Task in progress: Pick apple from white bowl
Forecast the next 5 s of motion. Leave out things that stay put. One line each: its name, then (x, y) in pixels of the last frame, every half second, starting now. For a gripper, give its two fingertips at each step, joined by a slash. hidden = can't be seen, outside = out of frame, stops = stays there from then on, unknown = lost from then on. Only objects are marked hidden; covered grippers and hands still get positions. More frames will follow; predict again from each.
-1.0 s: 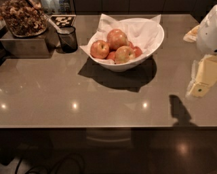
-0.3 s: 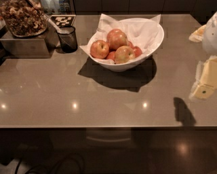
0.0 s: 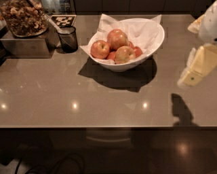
robot gripper with cream fingers: (181, 85)/(189, 29) (168, 68)/(184, 19) (169, 68)/(186, 19) (153, 60)/(171, 20) (137, 53)/(156, 21) (133, 52)/(152, 25) (121, 49)/(142, 32) (115, 49)/(136, 39) (114, 56)/(134, 46) (116, 58)/(134, 48) (117, 58)/(133, 50)

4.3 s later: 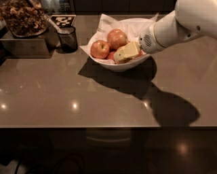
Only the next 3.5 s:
red-yellow apple: (125, 56) (125, 56) (126, 56) (126, 56) (126, 55) (127, 55) (132, 53) (141, 43)
red apple: (115, 37) (114, 35) (113, 34) (112, 32) (108, 32) (109, 32) stops
robot gripper with cream fingers: (116, 58)/(134, 48) (117, 58)/(134, 49) (118, 57)/(133, 50) (118, 57)/(132, 51) (117, 57)/(132, 51) (118, 56)/(133, 51) (122, 53)/(138, 51) (132, 41)/(145, 44)

